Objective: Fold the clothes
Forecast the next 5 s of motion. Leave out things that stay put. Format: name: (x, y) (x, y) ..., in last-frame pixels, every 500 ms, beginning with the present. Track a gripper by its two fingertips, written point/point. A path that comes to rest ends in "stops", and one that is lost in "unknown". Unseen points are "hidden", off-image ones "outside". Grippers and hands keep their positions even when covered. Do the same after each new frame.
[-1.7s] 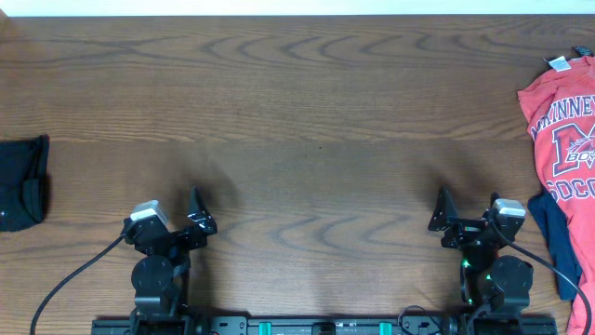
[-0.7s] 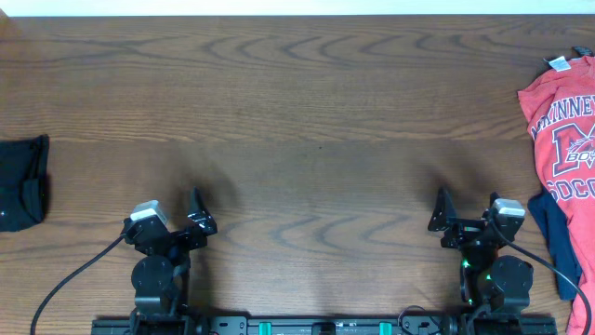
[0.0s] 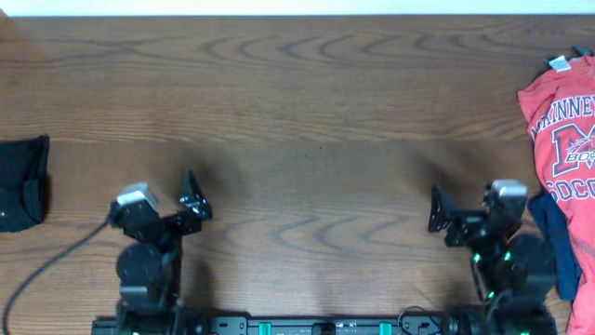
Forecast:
red printed T-shirt: (571, 158) (571, 158) (571, 158) (571, 158) (571, 158) (571, 158) (571, 158) (571, 158) (571, 158) (571, 154) (569, 146)
robot's left gripper: (144, 183)/(190, 170) (189, 154)/(231, 144) (215, 179)/(253, 168) (226, 185)/(265, 179) (236, 196)/(275, 192) stops
robot's right gripper: (435, 184)/(484, 184) (432, 152)/(481, 164) (456, 168)/(505, 186) (548, 167)/(593, 203) (541, 177)/(579, 210) (565, 201)/(593, 235) (570, 196)/(592, 224) (559, 211)/(569, 226) (559, 216)/(559, 216) (581, 198)/(581, 198) outside

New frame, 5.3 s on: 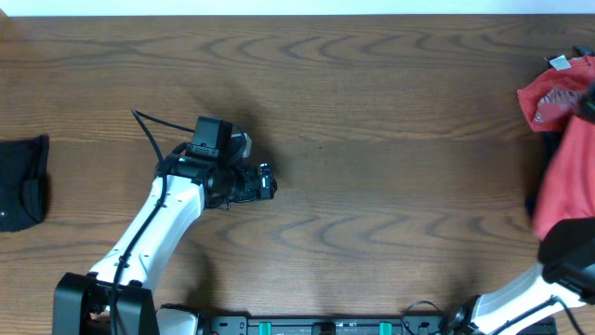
red printed T-shirt: (565, 145) (451, 140) (376, 157) (353, 162) (365, 158) (374, 152) stops
robot's left gripper: (237, 192)/(276, 187) (238, 189)/(277, 183) (238, 187)/(277, 181) (240, 179)/(278, 173) (239, 185)/(278, 178) (281, 200)/(319, 198) (320, 214)/(356, 205) (325, 188)/(325, 188) (313, 191)/(336, 176) (309, 183)/(335, 166) (302, 169)/(326, 150)
robot's right gripper: (578, 108)/(578, 108) (411, 93)/(411, 93) (356, 133)/(356, 133) (410, 119)/(410, 119) (422, 107)/(422, 107) (406, 92)/(443, 92) (452, 88)/(479, 94) (449, 89)/(474, 94) (449, 90)/(474, 95) (446, 91)/(471, 96) (445, 93)/(471, 98)

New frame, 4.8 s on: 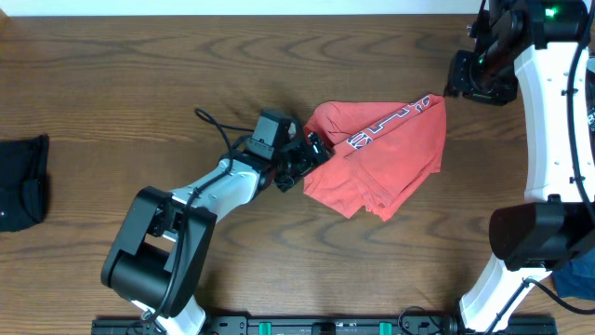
red printed T-shirt: (375, 152) (375, 152) (371, 152) (340, 155) (286, 173) (284, 175) (284, 175) (284, 175) (286, 174) (299, 159) (326, 110)
robot's left gripper: (304, 172)/(333, 152) (313, 173)/(334, 158) (325, 167)/(326, 166) (294, 126)/(295, 126) (291, 116)/(292, 116) (275, 150)/(293, 147) (283, 181)/(324, 175) (306, 194)/(321, 193) (320, 192)/(321, 192) (339, 99)/(340, 99) outside
robot's right gripper: (445, 93)/(471, 98) (445, 93)/(471, 98) (445, 95)/(470, 100) (445, 93)/(469, 98) (439, 92)/(459, 96) (435, 91)/(461, 96) (433, 91)/(463, 96) (434, 91)/(462, 97) (435, 92)/(462, 97) (439, 92)/(457, 95) (407, 97)/(419, 98)

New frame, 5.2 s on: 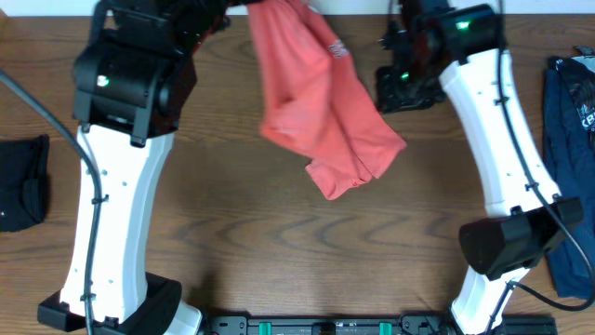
red printed T-shirt: (321, 100) (242, 100) (240, 95) (240, 95) (240, 95) (242, 95) (255, 89) (301, 82) (366, 101) (388, 121) (398, 127)
robot's left gripper: outside outside outside outside outside outside outside outside (234, 22)/(235, 22) (259, 78)/(274, 75) (288, 96)/(316, 91)
robot's right gripper: (375, 106)/(393, 105) (332, 134)/(351, 129) (295, 178)/(322, 167) (264, 183)/(286, 167) (267, 182)/(287, 169) (272, 175)/(272, 175) (337, 132)/(337, 132) (453, 77)/(453, 77) (518, 73)/(518, 73) (515, 75)/(515, 75) (512, 75)/(512, 75)

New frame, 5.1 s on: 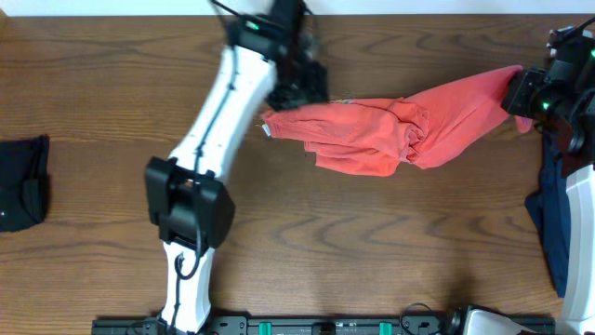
robot's left gripper: (304, 108)/(332, 105) (330, 142)/(357, 139) (336, 135)/(351, 126) (335, 140)/(349, 130) (346, 144)/(355, 138) (347, 146)/(360, 137) (349, 141)/(361, 131) (348, 142)/(361, 133) (347, 141)/(362, 131) stops

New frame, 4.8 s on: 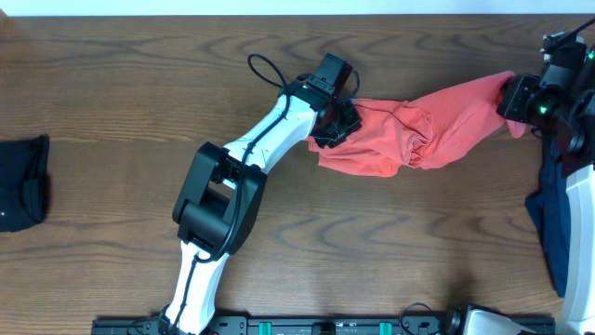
red printed T-shirt: (400, 128) (400, 128) (400, 128) (387, 122) (387, 106) (359, 95) (332, 83) (305, 72) (309, 73) (348, 95) (373, 108)
robot's left gripper: (347, 137)/(359, 128) (349, 141)/(362, 132) (352, 135)/(352, 134) (285, 68)/(286, 67) (249, 50)/(250, 50) outside outside outside outside (217, 8)/(218, 8) (240, 59)/(247, 54)
robot's right gripper: (503, 83)/(503, 83) (503, 84)/(503, 84) (502, 85)/(502, 85) (504, 80)/(504, 80) (546, 44)/(546, 44) (562, 50)/(562, 50) (531, 53)/(531, 53) (502, 52)/(502, 52) (500, 50)/(500, 50) (498, 59)/(498, 59) (493, 60)/(493, 60)

